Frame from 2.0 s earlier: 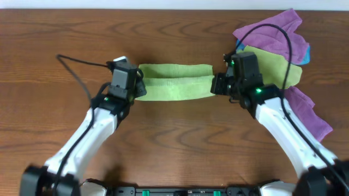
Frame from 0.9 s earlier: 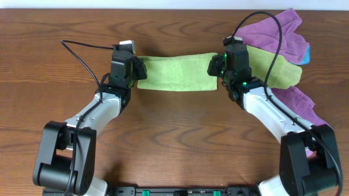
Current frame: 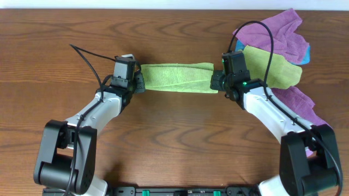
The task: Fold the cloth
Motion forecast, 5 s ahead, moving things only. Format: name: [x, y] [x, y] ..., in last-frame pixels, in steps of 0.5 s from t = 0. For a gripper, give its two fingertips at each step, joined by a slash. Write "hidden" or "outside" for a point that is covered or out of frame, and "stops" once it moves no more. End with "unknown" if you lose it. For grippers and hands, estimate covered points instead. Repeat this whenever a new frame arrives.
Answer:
light green cloth: [178, 78] [179, 78] [179, 78] [179, 78] [168, 78] [164, 79] [164, 79] [169, 79] [190, 73] [182, 75] [182, 74]
robot's left gripper: [137, 77]/[137, 77] [131, 78]/[149, 76] [148, 68]/[148, 68] [151, 77]/[151, 77] [136, 80]/[136, 80] [134, 82]/[135, 82] [136, 81]/[137, 81] [133, 75]/[134, 75] [118, 71]/[118, 71] [116, 72]/[116, 72] [115, 72]/[117, 72]
robot's right gripper: [219, 77]/[219, 77] [210, 78]/[223, 80] [217, 75]/[217, 75] [217, 76]/[217, 76] [207, 75]/[217, 77] [198, 75]/[215, 80] [183, 81]/[195, 83] [202, 76]/[202, 76] [215, 60]/[215, 60] [183, 77]/[183, 77] [161, 86]/[176, 80]

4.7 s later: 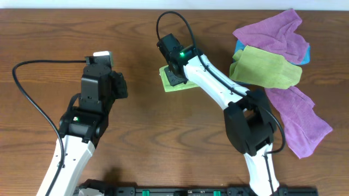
light green cloth: [182, 75] [182, 73] [182, 72] [182, 72] [174, 72] [163, 71] [78, 46] [64, 46] [60, 42] [66, 50] [68, 53]
robot's left gripper: [115, 72]/[116, 72] [114, 74]/[117, 74] [137, 76]/[158, 76] [157, 79]/[171, 74] [160, 80]/[174, 74] [159, 73]/[159, 73] [77, 48]/[77, 48] [63, 45]/[63, 45] [58, 37]/[58, 36] [66, 53]/[67, 43] [71, 68]/[74, 49]
robot's right gripper: [180, 76]/[180, 76] [172, 79]/[172, 79] [203, 55]/[203, 55] [205, 66]/[205, 66] [192, 74]/[192, 74] [203, 75]/[203, 75] [215, 68]/[215, 68] [203, 71]/[203, 71] [200, 72]/[200, 72] stops

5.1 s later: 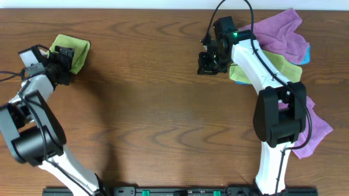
robot's left gripper: [70, 67]/[74, 48] [56, 52]/[57, 51] [56, 53]/[57, 52] [67, 59]/[67, 59] [68, 64]/[69, 64] [71, 64]/[72, 63] [69, 59]/[69, 59] [74, 64]/[74, 64] [116, 97]/[117, 97] [113, 127]/[136, 129] [111, 134]/[136, 136]
robot's right gripper: [199, 72]/[199, 72] [194, 74]/[194, 74] [193, 73]/[193, 73] [193, 73]/[193, 73] [193, 74]/[193, 74] [193, 74]/[193, 74] [194, 75]/[194, 75] [200, 74]/[200, 74] [218, 81]/[218, 81] [211, 123]/[237, 119] [210, 123]/[237, 119]

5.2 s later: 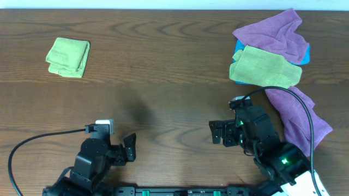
robot's left gripper: [110, 133]/[136, 135] [86, 117]/[115, 120] [88, 122]/[116, 125] stops
robot's right gripper: [210, 123]/[237, 119] [210, 124]/[237, 120] [210, 124]/[237, 120] [210, 124]/[237, 120] [210, 124]/[237, 120] [235, 110]/[266, 106] [240, 130]/[269, 128] [241, 127]/[270, 125] stops

